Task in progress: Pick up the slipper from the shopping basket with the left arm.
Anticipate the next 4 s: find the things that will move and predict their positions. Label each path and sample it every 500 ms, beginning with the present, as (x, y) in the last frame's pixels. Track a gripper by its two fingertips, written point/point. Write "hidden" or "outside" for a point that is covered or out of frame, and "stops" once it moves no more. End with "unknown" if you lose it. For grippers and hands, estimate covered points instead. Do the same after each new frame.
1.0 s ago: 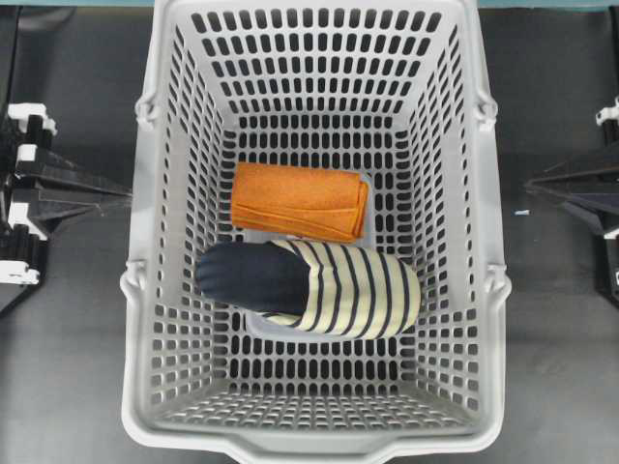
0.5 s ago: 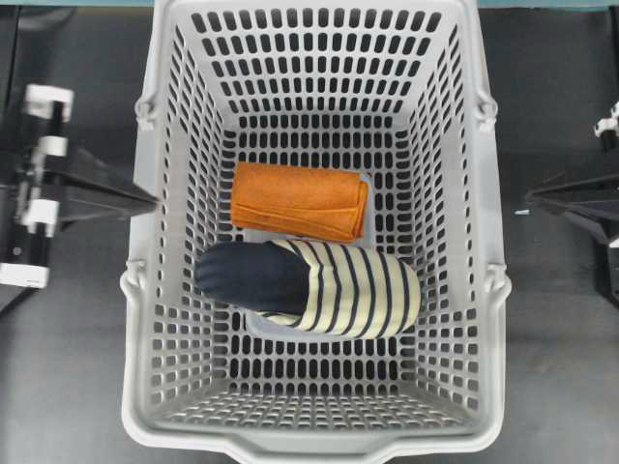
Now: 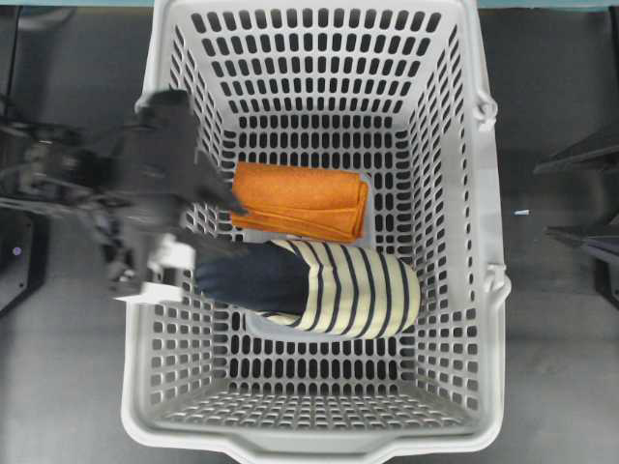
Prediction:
striped slipper with navy insole: (309, 289) (309, 289) (309, 289) (304, 287) (300, 279) (302, 270) stops
left gripper: (246, 212)/(237, 253) (292, 219)/(275, 305) (303, 231)/(291, 315) (307, 238)/(298, 316) (306, 232)/(297, 303) (308, 224)/(299, 293) stops

